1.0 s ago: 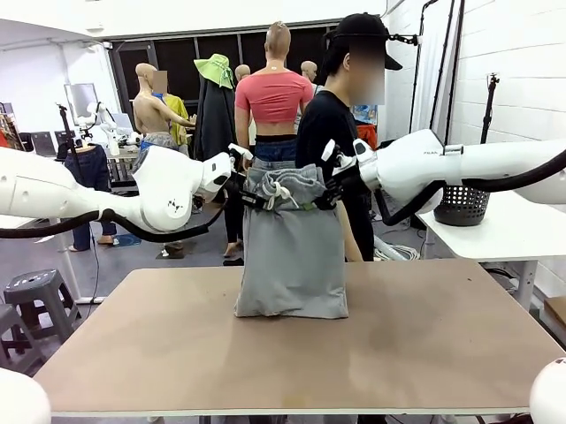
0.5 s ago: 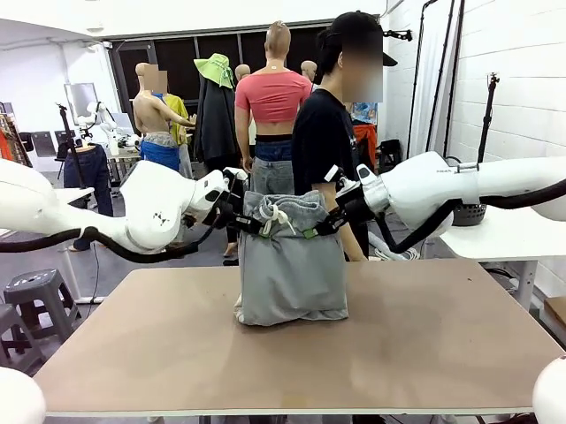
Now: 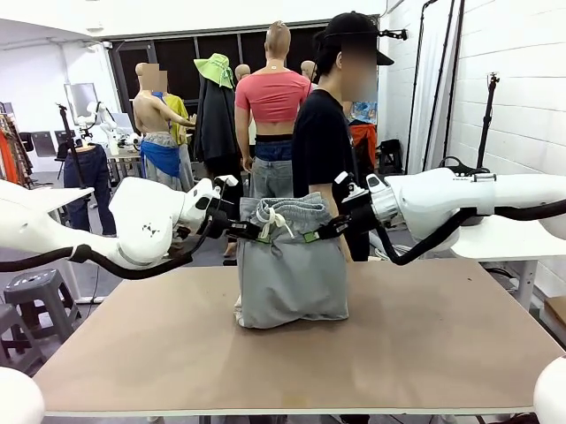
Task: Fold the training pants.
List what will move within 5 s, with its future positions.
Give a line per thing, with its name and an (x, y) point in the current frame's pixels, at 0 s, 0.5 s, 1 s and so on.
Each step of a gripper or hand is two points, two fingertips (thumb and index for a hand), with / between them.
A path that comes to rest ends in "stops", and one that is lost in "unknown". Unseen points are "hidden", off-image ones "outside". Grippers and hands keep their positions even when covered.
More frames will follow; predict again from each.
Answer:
grey training pants with white drawstring: (293, 262) (293, 265) (293, 287) (295, 300) stops
robot's left gripper: (267, 238)/(265, 239) (267, 244)/(266, 244) (267, 274)/(266, 275) (270, 295)/(269, 296) (273, 293)/(272, 294) (275, 293)/(274, 294) (273, 287)/(272, 288) (275, 287)/(273, 288) (275, 289)/(274, 290) (273, 291)/(271, 293) (269, 291)/(265, 296)
robot's right gripper: (306, 238)/(305, 239) (306, 242)/(305, 242) (309, 273)/(309, 273) (313, 293)/(312, 293) (314, 290)/(313, 290) (313, 291)/(312, 291) (310, 285)/(309, 284) (311, 286)/(310, 285) (312, 289)/(311, 288) (310, 292)/(309, 291) (320, 291)/(315, 286)

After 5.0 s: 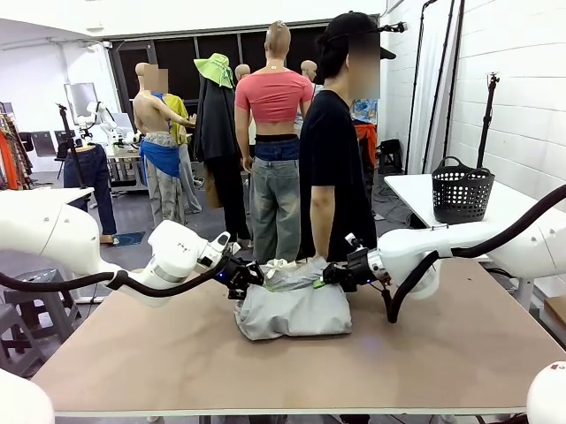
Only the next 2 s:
person's hand: outside (310, 253)/(305, 258) (306, 244)/(296, 242) (307, 245)/(297, 241) (307, 249)/(297, 248)
robot's left gripper: (269, 291)/(265, 296) (266, 281)/(253, 295) (252, 269)/(233, 287) (246, 265)/(226, 283) (246, 266)/(227, 284)
robot's right gripper: (320, 291)/(315, 286) (340, 284)/(326, 273) (353, 271)/(335, 260) stops

